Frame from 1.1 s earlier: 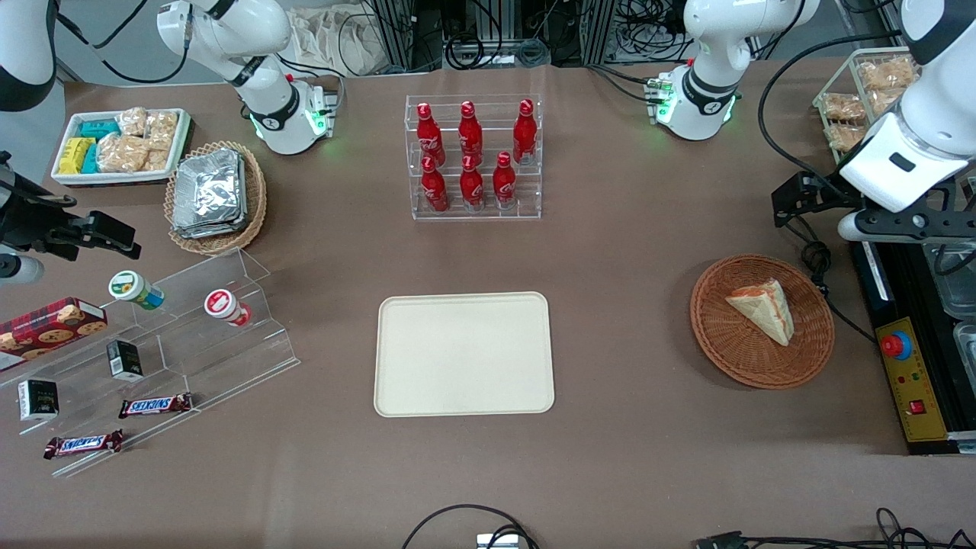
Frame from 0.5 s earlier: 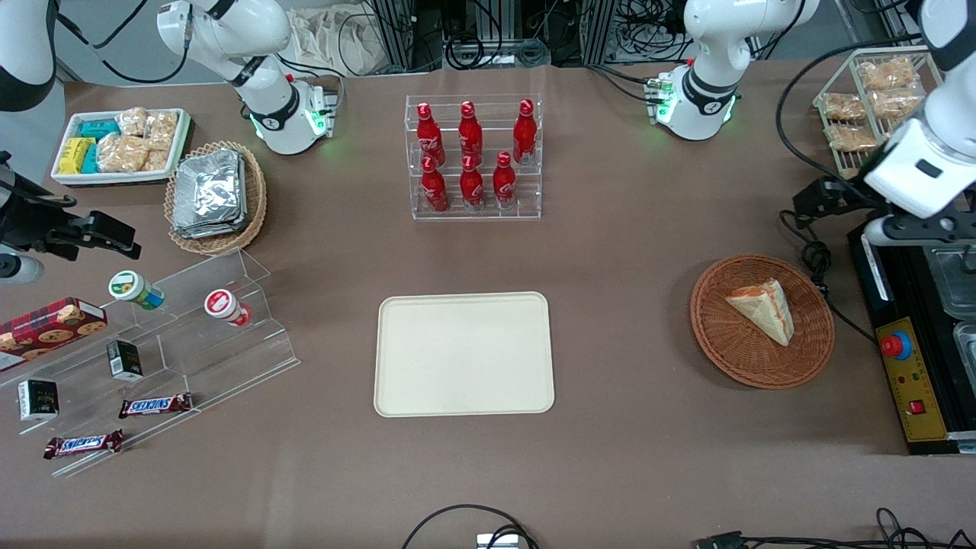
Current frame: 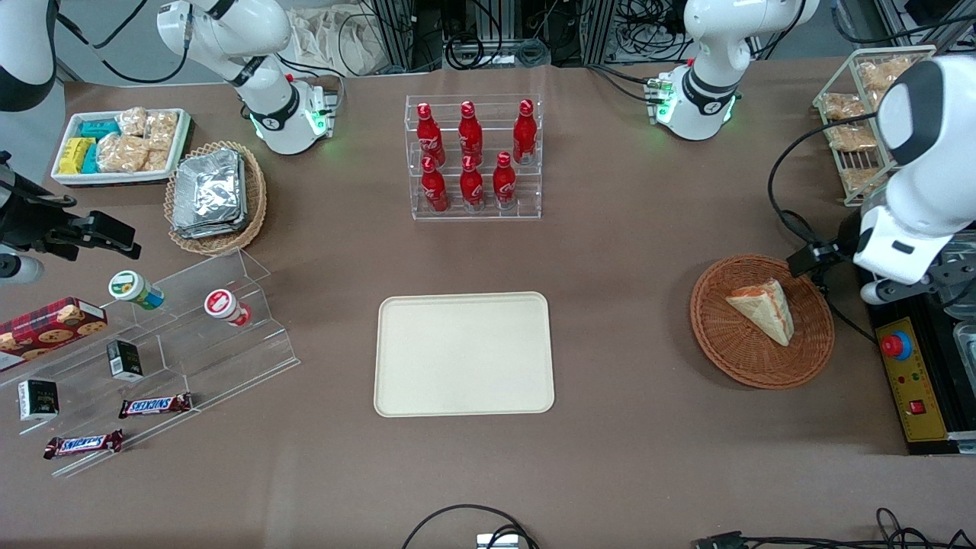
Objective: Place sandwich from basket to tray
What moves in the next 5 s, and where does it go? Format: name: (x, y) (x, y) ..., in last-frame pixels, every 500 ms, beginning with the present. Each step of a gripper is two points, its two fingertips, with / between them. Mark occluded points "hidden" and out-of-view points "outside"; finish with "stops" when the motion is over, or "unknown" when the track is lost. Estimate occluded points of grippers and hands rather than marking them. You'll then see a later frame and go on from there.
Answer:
triangular sandwich: (764, 310) (764, 310) (764, 310) (764, 310) (764, 310) (764, 311) (762, 312) (749, 308) (705, 314) (648, 324) (592, 334)
gripper: (795, 271)/(848, 256) (785, 293)/(822, 268) (779, 301)/(807, 272) (765, 311)/(787, 280) (759, 312)/(780, 281) (750, 317)/(769, 289) (754, 307)/(763, 297) (740, 296)/(748, 291) (704, 298)/(712, 296) (645, 303)/(654, 302) (591, 312)/(601, 311)

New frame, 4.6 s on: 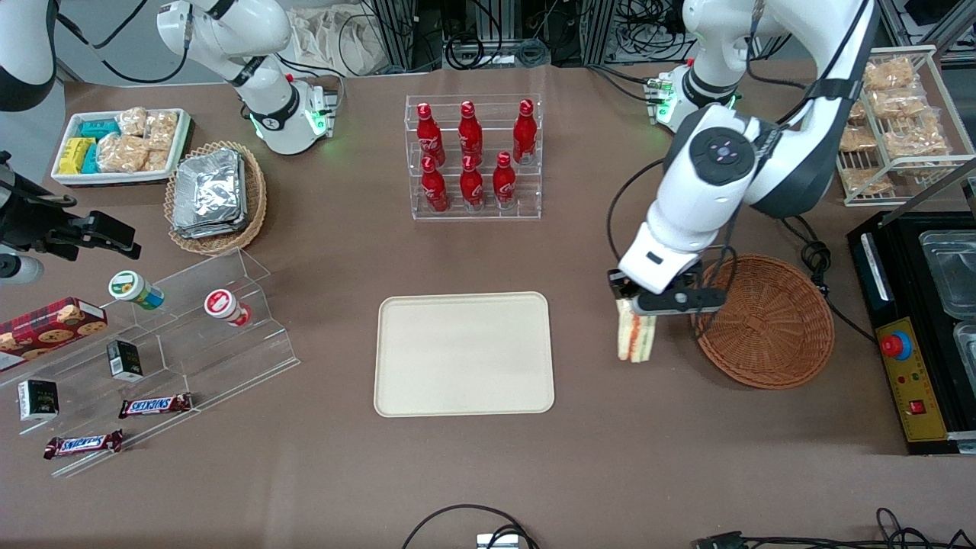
triangular sandwich: (634, 326) (579, 336) (547, 341) (523, 344) stops
gripper: (630, 303)/(640, 303) (577, 313)/(587, 312) (533, 321)/(542, 321) (514, 327)/(522, 327) (515, 331)/(523, 331) (515, 330)/(526, 330) (500, 335)/(537, 328) (515, 350)/(557, 334) (595, 363)/(640, 336) (692, 355)/(744, 329) (759, 336)/(818, 313)

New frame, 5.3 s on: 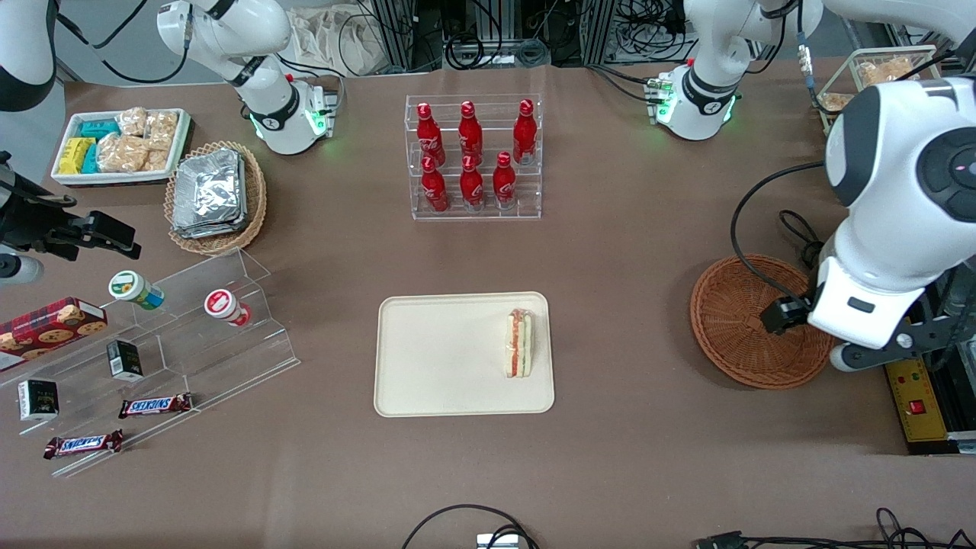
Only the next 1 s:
gripper: (779, 329)/(843, 309) (826, 314)/(890, 291) (876, 281)/(947, 266)

